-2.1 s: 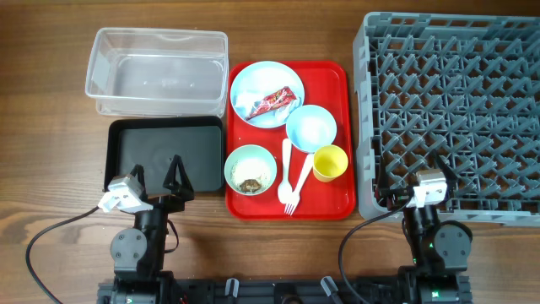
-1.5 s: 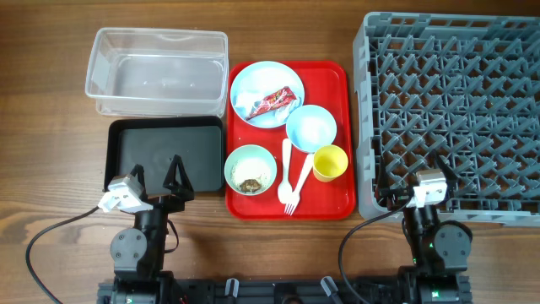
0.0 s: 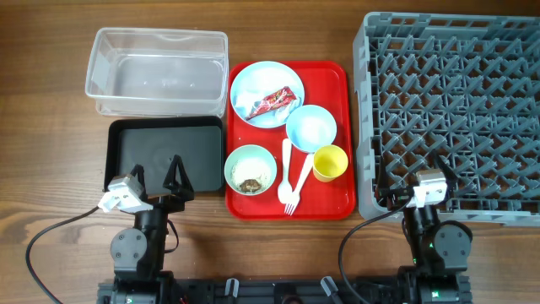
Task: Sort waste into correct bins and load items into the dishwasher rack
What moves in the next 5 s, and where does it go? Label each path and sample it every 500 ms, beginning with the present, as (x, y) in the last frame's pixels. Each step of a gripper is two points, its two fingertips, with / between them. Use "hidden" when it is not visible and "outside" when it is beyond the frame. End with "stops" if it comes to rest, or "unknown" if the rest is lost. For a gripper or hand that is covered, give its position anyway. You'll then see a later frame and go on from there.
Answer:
robot's left gripper: (140, 165)/(177, 156) (140, 165)/(177, 156) (138, 159)/(176, 146) (145, 155)/(186, 137) (148, 159)/(189, 141) (148, 139)/(188, 122) (191, 96)/(231, 89) (239, 53)/(282, 60) (255, 82)/(292, 96) (252, 91)/(286, 105) (236, 90)/(270, 96)
robot's right gripper: (382, 158)/(430, 151) (382, 156)/(429, 152) (388, 140)/(435, 137) (388, 134)/(436, 135) (388, 135)/(436, 136) (395, 135)/(443, 140) stops

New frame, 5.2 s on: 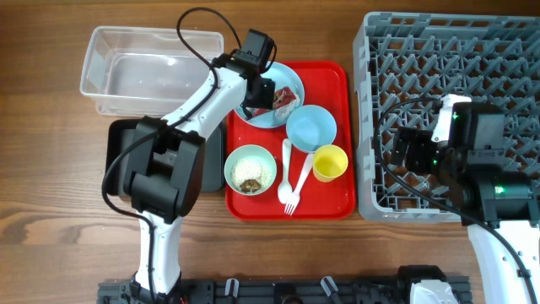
red snack wrapper: (273, 101) (276, 101) (276, 101) (276, 101) (276, 101) (249, 99) (204, 95) (160, 92) (139, 90) stops
robot's left gripper: (240, 95)/(266, 99) (252, 100)/(252, 100) (226, 47)/(227, 47) (173, 65)/(196, 59) (254, 82)/(281, 84) (265, 110)/(277, 112) (262, 93)/(262, 93) (171, 67)/(181, 63) (190, 84)/(214, 72) (237, 96)/(271, 94) (254, 81)/(287, 83)

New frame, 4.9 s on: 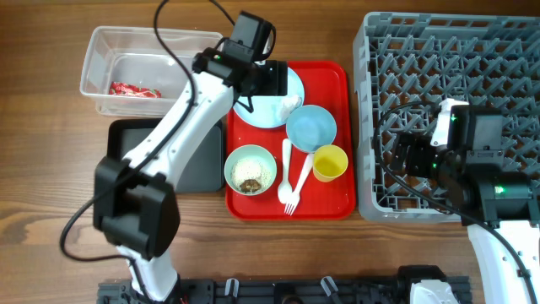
crumpled white napkin: (287, 106) (287, 106) hidden hidden hidden (161, 97) hidden hidden hidden (161, 97) (161, 97)
robot's left gripper: (251, 80)/(285, 81) (264, 95)/(294, 97) (278, 105)/(292, 107) (279, 107)/(279, 107) (195, 53)/(196, 53) (151, 72)/(173, 61) (162, 128)/(194, 118) (229, 138)/(262, 133) (254, 160)/(281, 158) (267, 168)/(281, 168) (273, 169)/(275, 169)

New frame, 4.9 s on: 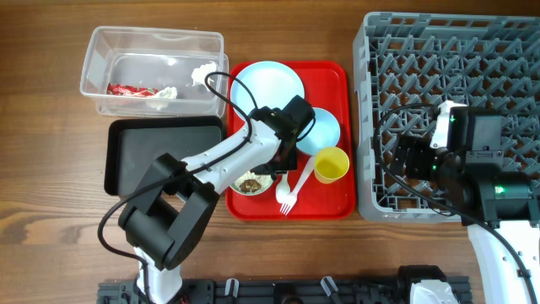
green bowl: (251, 170) (248, 168) (233, 156) (192, 137) (174, 150) (170, 140) (168, 135) (167, 134) (172, 135) (203, 138) (248, 148)
brown food scrap: (250, 185) (247, 182) (232, 171) (191, 149) (154, 165) (138, 175) (138, 176) (138, 176) (138, 176) (138, 176) hidden
white rice: (251, 173) (249, 171) (234, 160) (191, 139) (160, 166) (155, 168) (153, 165) stops
robot's left gripper: (272, 169)/(276, 168) (273, 169)/(273, 169) (258, 153)/(258, 153) (211, 125)/(211, 125) (178, 137)/(178, 137) (164, 125)/(164, 125) (162, 122)/(162, 121) (162, 121)/(162, 121) (164, 121)/(164, 121) (203, 129)/(203, 129) (278, 158)/(278, 158)

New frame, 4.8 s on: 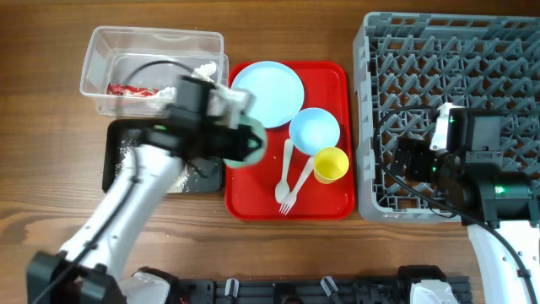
green bowl: (243, 142) (255, 156) stops
yellow cup: (331, 165) (331, 165) (331, 165) (331, 165) (316, 155) (282, 103) (289, 96) (299, 100) (301, 102) stops
robot's left gripper: (260, 143)/(260, 143) (275, 164)/(280, 165) (281, 136)/(304, 144) (307, 148)/(326, 156) (308, 154)/(308, 155) (260, 93)/(260, 93) (279, 104)/(279, 104) (293, 109)/(293, 109) (293, 110)/(293, 110) (293, 110)/(293, 110) (281, 112)/(289, 105)
robot's right gripper: (395, 150)/(443, 156) (395, 150)/(443, 157) (401, 140)/(451, 149) (404, 139)/(453, 149) (406, 143)/(455, 153) (347, 141)/(381, 137) (314, 124)/(323, 105) (300, 124)/(306, 102) (299, 118)/(302, 99) (299, 117)/(302, 101) (301, 116)/(310, 106)

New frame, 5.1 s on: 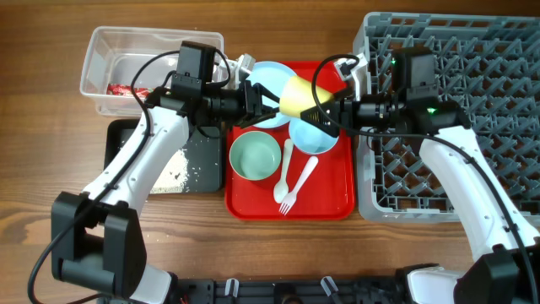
yellow cup: (305, 99) (360, 91) (464, 102) (528, 146) (530, 160) (521, 162) (516, 163) stops
robot's left gripper: (276, 112)/(286, 106) (233, 122)/(250, 114) (196, 110)/(220, 103) (195, 110)/(220, 103) (195, 110)/(220, 103) (195, 110)/(220, 103) (191, 115)/(222, 106) (186, 124)/(218, 114) stops
robot's right gripper: (303, 115)/(315, 106) (345, 108)/(370, 107) (467, 107)/(499, 123) (532, 142)/outside (518, 151)/(538, 175) (504, 148)/(535, 185) (437, 76)/(479, 91) (313, 102)/(349, 96) (308, 130)/(339, 131) (311, 130)/(340, 131) (318, 104)/(352, 98)

